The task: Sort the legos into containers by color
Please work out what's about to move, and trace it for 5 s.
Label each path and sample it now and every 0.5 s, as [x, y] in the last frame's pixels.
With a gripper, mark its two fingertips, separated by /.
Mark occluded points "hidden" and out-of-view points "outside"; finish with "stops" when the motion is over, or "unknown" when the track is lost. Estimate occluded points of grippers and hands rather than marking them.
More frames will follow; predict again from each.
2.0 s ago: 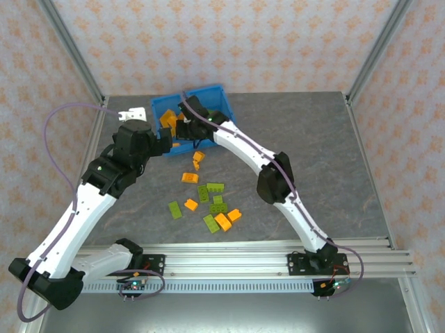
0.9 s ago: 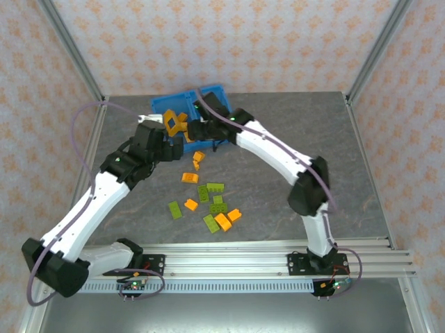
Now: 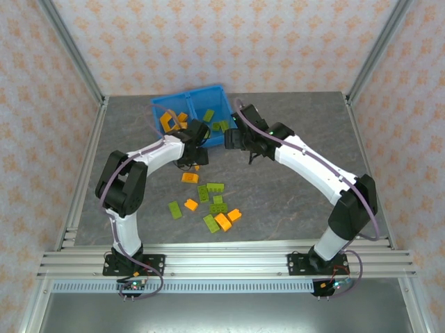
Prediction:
small narrow orange brick: [196, 165] [195, 166] hidden hidden [184, 130] hidden hidden hidden hidden hidden hidden
robot's left gripper: [187, 163]/[202, 161] [193, 165]/[196, 164] [189, 134]/[191, 134] [182, 123]/[184, 123] [176, 122]/[187, 120] [190, 144]/[205, 145] [191, 150]/[206, 153] [194, 155]/[205, 158] [196, 156]/[203, 158] [179, 115]/[186, 115] [177, 128]/[187, 127]
robot's right gripper: [231, 138]/[251, 138] [231, 138]/[251, 138] [232, 137]/[252, 137] [235, 137]/[256, 138] [236, 137]/[256, 137] [234, 140]/[255, 140] [231, 141]/[257, 141] stops

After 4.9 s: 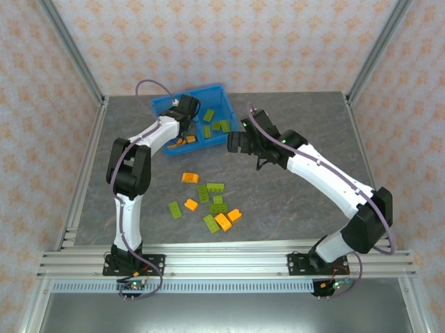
long green brick: [216, 187] [216, 187] [216, 187] hidden hidden [209, 123] hidden hidden [205, 122] stops
robot's left gripper: [178, 129]/[186, 129] [170, 109]/[182, 106] [152, 121]/[177, 121] [144, 129]/[173, 128] [145, 129]/[173, 129] [144, 131]/[172, 131] [143, 133]/[172, 133] [143, 137]/[171, 136] [162, 159]/[188, 158] [177, 179]/[201, 179] [184, 177]/[201, 178]
robot's right gripper: [234, 141]/[261, 142] [231, 144]/[258, 143] [215, 186]/[232, 172] [216, 193]/[223, 185] [219, 190]/[222, 187] [214, 146]/[217, 144] [206, 118]/[209, 118] [205, 121]/[213, 121] [215, 106]/[229, 106] [225, 125]/[248, 126] [226, 127]/[250, 128]

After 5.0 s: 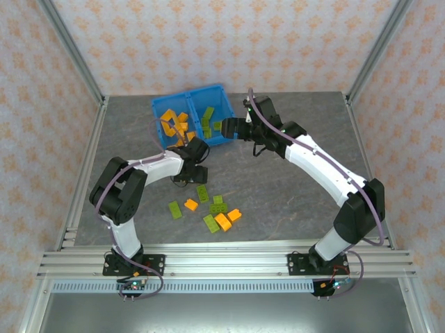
robot's left gripper: [184, 177]/[201, 178] [184, 169]/[197, 170] [171, 111]/[184, 109] [170, 113]/[186, 109] [166, 106]/[185, 102] [141, 120]/[169, 117] [136, 135]/[164, 133] [137, 137]/[165, 134] [142, 136]/[169, 134] [141, 139]/[168, 138] [138, 148]/[165, 145]
robot's right gripper: [226, 127]/[250, 128] [226, 128]/[250, 128] [228, 126]/[252, 127] [233, 126]/[257, 127] [230, 128]/[254, 129] [199, 180]/[219, 174] [197, 197]/[212, 191] [204, 194]/[210, 191] [211, 150]/[217, 148] [205, 109]/[211, 108] [209, 120]/[218, 119]

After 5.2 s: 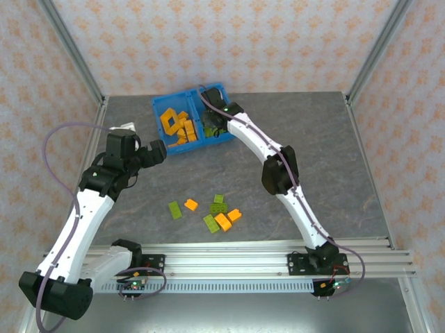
long green brick: [175, 210] [175, 210] [175, 210] hidden hidden hidden hidden [216, 115] stops
robot's left gripper: [132, 153]/[159, 146] [151, 188]/[173, 178] [164, 209]/[181, 202] [168, 210]/[174, 208] [166, 155]/[173, 152] [197, 99]/[203, 97] [209, 108]/[219, 106] [199, 92]/[214, 89] [167, 124]/[188, 124] [161, 133]/[183, 132] [162, 134]/[185, 134]
robot's right gripper: [208, 119]/[217, 118] [219, 97]/[239, 96] [225, 115]/[247, 114] [225, 115]/[248, 114] [227, 115]/[250, 114] [235, 121]/[262, 121] [242, 124]/[270, 125] [238, 140]/[265, 137] [215, 193]/[237, 185] [209, 198]/[229, 194] [220, 196]/[226, 195]

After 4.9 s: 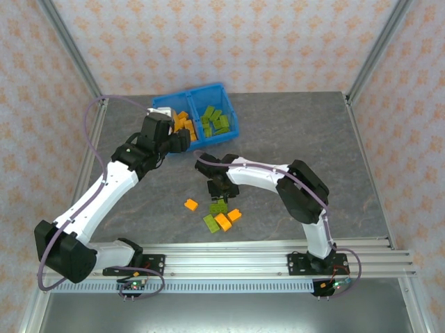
small square green brick: [221, 200] [250, 203] hidden hidden hidden hidden hidden hidden [214, 129] stops
long green brick: [211, 223] [202, 230] stops
rectangular orange brick: [223, 222] [225, 233] stops
robot's left gripper: [162, 134]/[184, 134] [163, 133]/[186, 133] [163, 135]/[190, 134] [169, 135]/[195, 135] [171, 135]/[197, 134] [171, 135]/[196, 134] [163, 137]/[189, 136] [160, 150]/[186, 147] [172, 170]/[197, 164] [174, 197]/[198, 191] [182, 203]/[201, 202]
robot's right gripper: [218, 196]/[227, 195] [223, 189]/[227, 188] [237, 175]/[261, 171] [259, 202]/[283, 199] [265, 207]/[275, 206] [257, 180]/[265, 180] [216, 104]/[223, 104] [210, 120]/[219, 120] [209, 111]/[223, 111] [224, 120]/[248, 118] [225, 127]/[250, 126]

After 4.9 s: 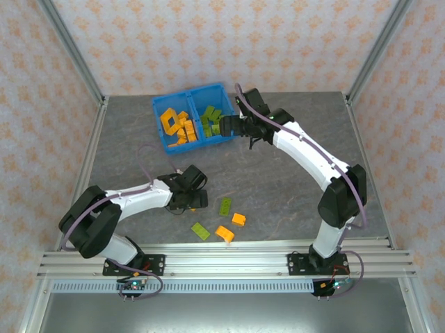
long green brick: [225, 206] [225, 206] [225, 206] [225, 206] [225, 206] [225, 206] [225, 206] [227, 206] [229, 206] [228, 166] [211, 126]
small orange brick: [191, 205] [191, 205] hidden hidden hidden [177, 142] [177, 142] [177, 142] [177, 142] hidden hidden
robot's left gripper: [181, 203]/[202, 201] [182, 204]/[195, 203] [186, 198]/[197, 197] [186, 135]/[198, 134] [177, 117]/[189, 117] [167, 118]/[185, 116] [149, 108]/[172, 104] [148, 126]/[174, 123] [151, 127]/[177, 123] [155, 128]/[181, 126] [145, 133]/[173, 132]
robot's right gripper: [225, 127]/[250, 126] [225, 129]/[249, 127] [224, 130]/[248, 128] [225, 130]/[249, 128] [235, 125]/[261, 124] [237, 127]/[263, 126] [225, 179]/[248, 178] [218, 207]/[240, 204] [226, 206]/[234, 204] [225, 167]/[232, 166] [211, 122]/[218, 121]

